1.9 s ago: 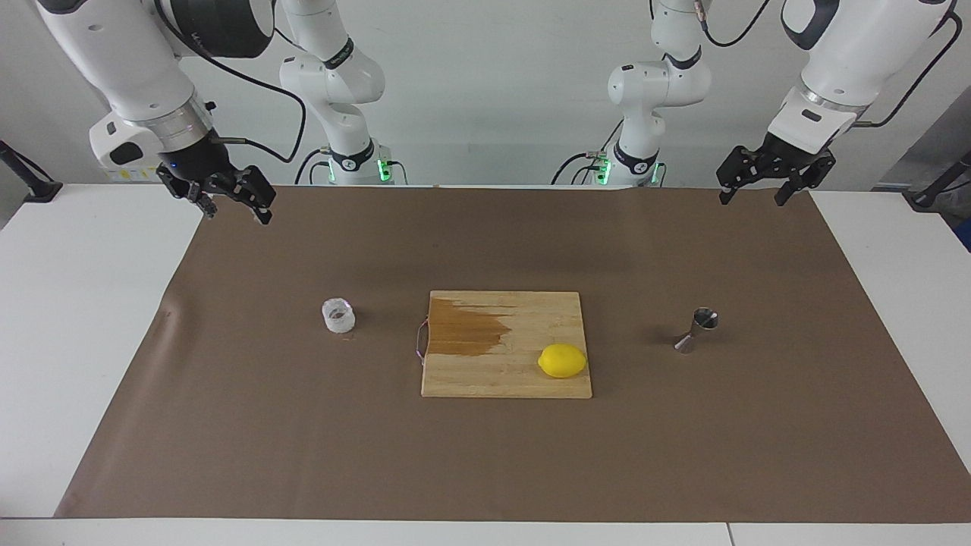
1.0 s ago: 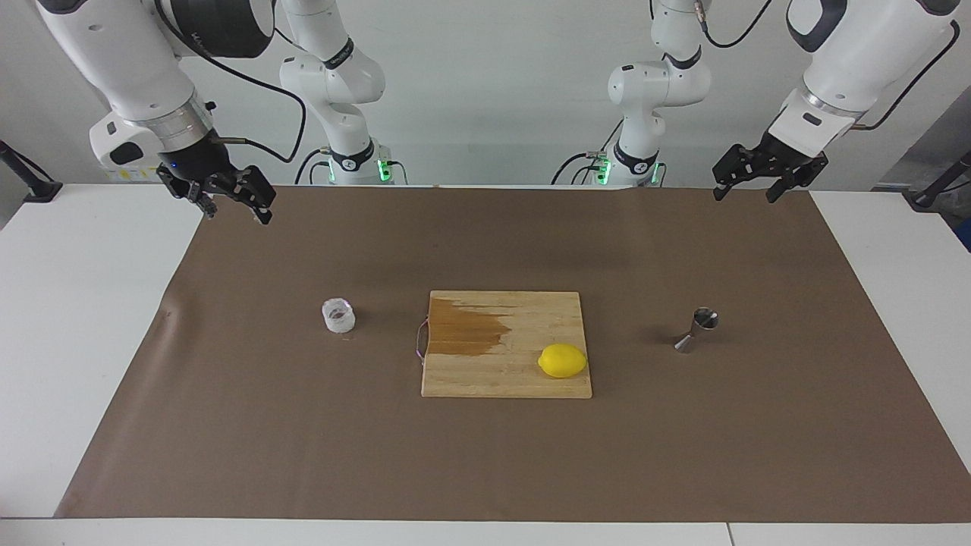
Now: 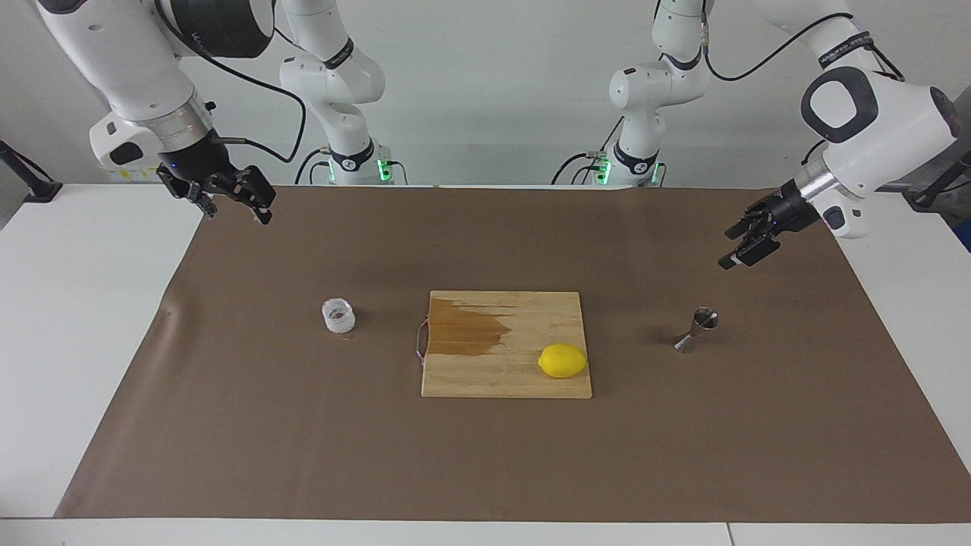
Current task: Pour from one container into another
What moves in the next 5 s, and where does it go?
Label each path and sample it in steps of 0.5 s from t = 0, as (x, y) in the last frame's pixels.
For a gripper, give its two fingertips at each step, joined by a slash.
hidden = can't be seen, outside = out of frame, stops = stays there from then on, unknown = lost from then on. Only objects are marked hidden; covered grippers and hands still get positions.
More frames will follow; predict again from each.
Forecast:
robot's left gripper: (726, 265)/(731, 238) (731, 274)/(714, 242) (749, 307)/(714, 274) (737, 323)/(701, 291) (729, 331)/(693, 300) (722, 334)/(686, 304) (723, 335)/(686, 305) (718, 337)/(681, 308) (722, 338)/(685, 308) stops

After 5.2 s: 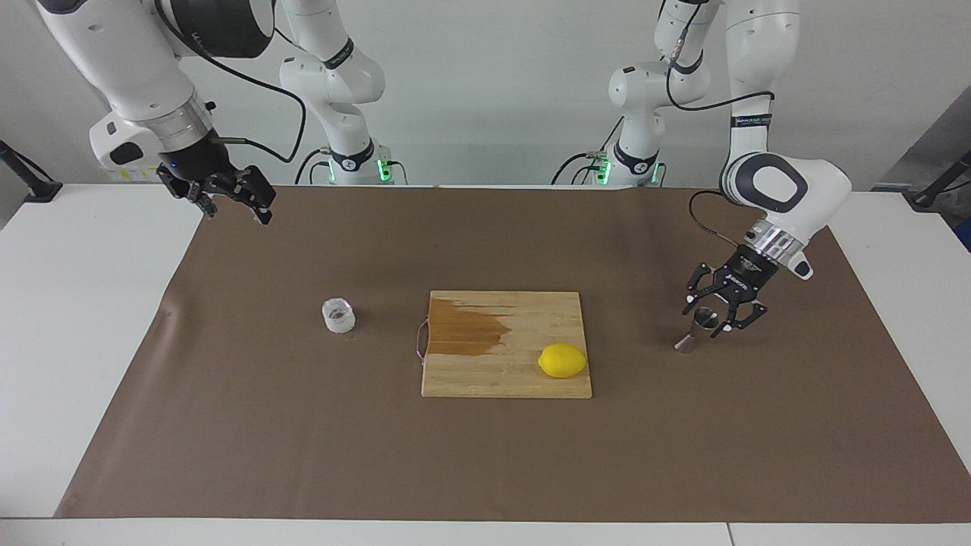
metal jigger: (696, 329) (696, 329) (699, 329) (694, 328) (672, 322) (625, 311) (559, 291) (526, 284) (485, 297) (477, 315) (475, 318)
robot's left gripper: (716, 338)/(688, 316) (712, 336)/(692, 321) (711, 336)/(692, 322) (706, 336)/(688, 322) (680, 334)/(664, 320) (630, 322)/(617, 308) (545, 302)/(540, 296) (514, 296)/(508, 290) (470, 313)/(465, 308) (463, 331)/(457, 327) (464, 335)/(458, 331)

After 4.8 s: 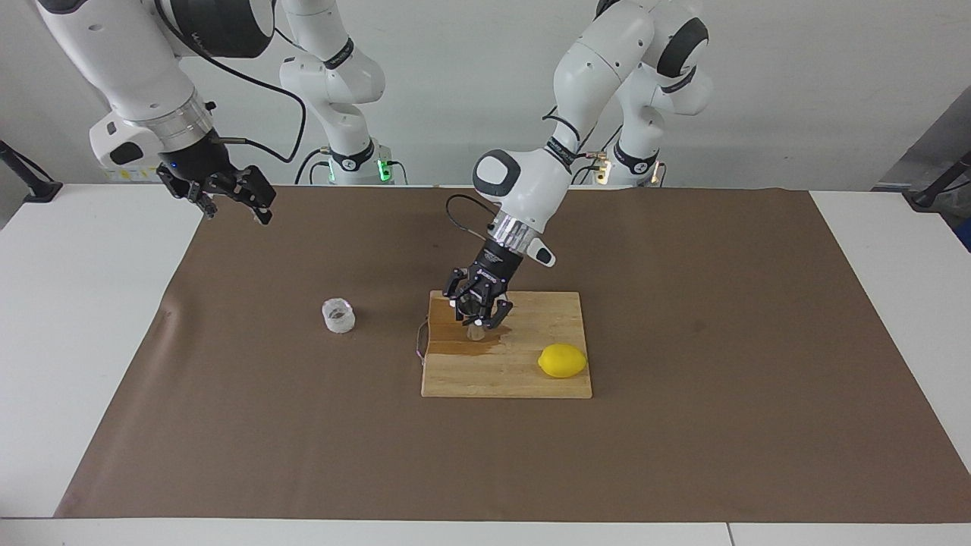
robot's left gripper: (462, 333)/(456, 329) (465, 337)/(459, 333) (470, 340)/(457, 331) (477, 342)/(454, 326) (480, 336)/(443, 312) (479, 312)/(442, 288) (497, 332)/(467, 300) (501, 322)/(496, 289) (552, 307)/(564, 279) (604, 292)/(635, 272) (650, 276)/(693, 266)
robot's right gripper: (214, 213)/(265, 219) (214, 213)/(265, 219) (214, 213)/(265, 219) (214, 213)/(265, 219) (214, 213)/(265, 219) (214, 213)/(265, 219) (217, 214)/(269, 218) (219, 228)/(273, 210) (238, 268)/(276, 235) (290, 317)/(312, 278) (318, 325)/(334, 287)

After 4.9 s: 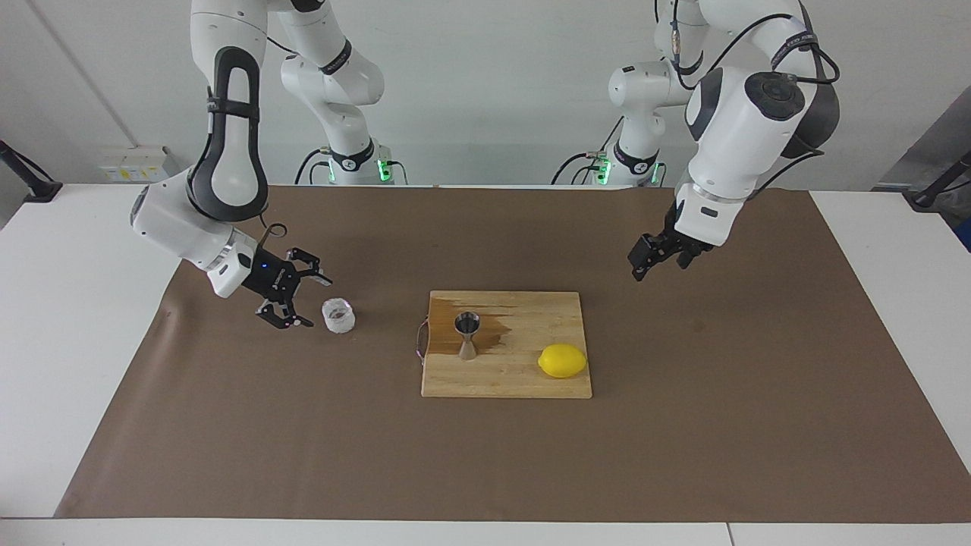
small clear glass cup: (338, 315) (338, 315) (338, 317) (338, 318) (360, 320) (396, 314) (421, 309) (441, 305) (446, 303) (445, 303) (439, 297)
robot's left gripper: (639, 277)/(680, 266) (704, 269)/(750, 262) (720, 236)/(770, 234) (721, 212)/(773, 211) (721, 210)/(772, 208) (726, 210)/(777, 208) stops
robot's right gripper: (312, 324)/(329, 286) (334, 338)/(346, 302) (339, 343)/(351, 307) (346, 337)/(352, 318) (364, 342)/(372, 322) (396, 338)/(405, 315) (427, 328)/(437, 306) (433, 325)/(444, 305) (432, 324)/(445, 305) (431, 321)/(444, 303) (421, 313)/(434, 294)

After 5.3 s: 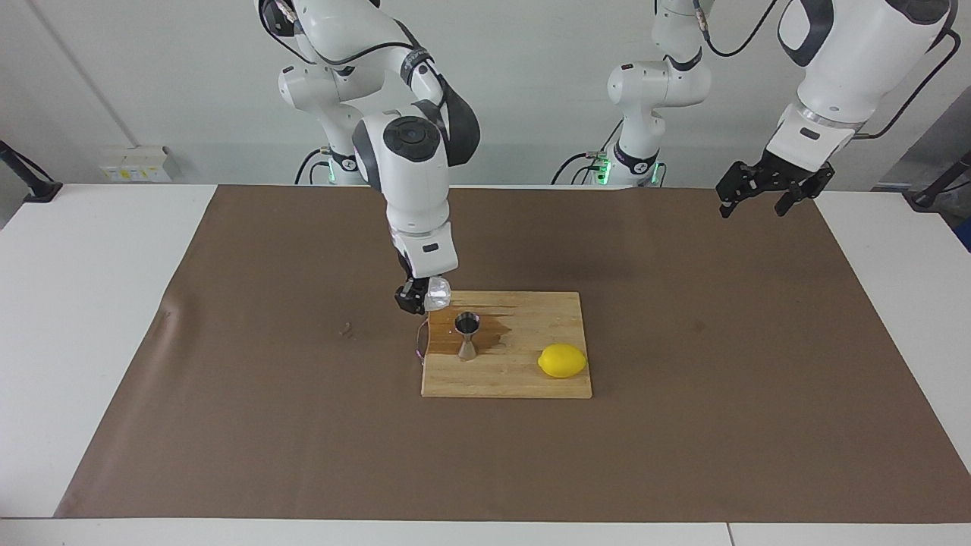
small clear glass cup: (435, 294) (448, 302) (454, 304) (454, 305) (454, 306) (460, 312) (456, 308) (423, 310) (368, 314) (343, 312) (341, 316)
robot's right gripper: (419, 312)/(432, 293) (433, 318)/(444, 299) (436, 321)/(447, 301) (436, 322)/(447, 302) (437, 323)/(448, 304) (444, 332)/(455, 313) (444, 327)/(456, 307) (420, 331)/(430, 309) (361, 338)/(369, 315) (344, 333)/(350, 313) (349, 335)/(355, 316)

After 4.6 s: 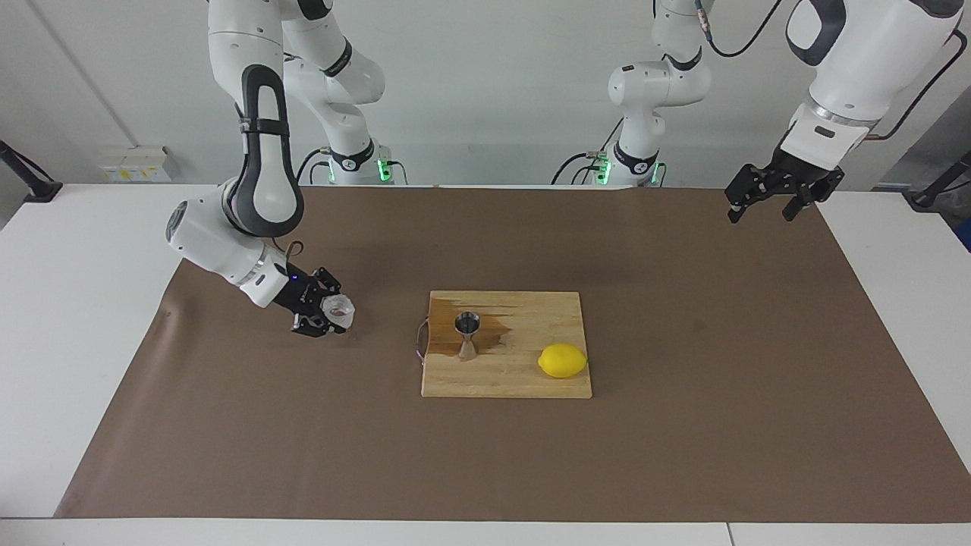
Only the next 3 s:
robot's right gripper: (344, 331)/(350, 311) (349, 337)/(354, 319) (341, 343)/(353, 308) (342, 323)/(365, 285) (309, 311)/(344, 282) (264, 259)/(313, 249) (235, 217)/(290, 216)

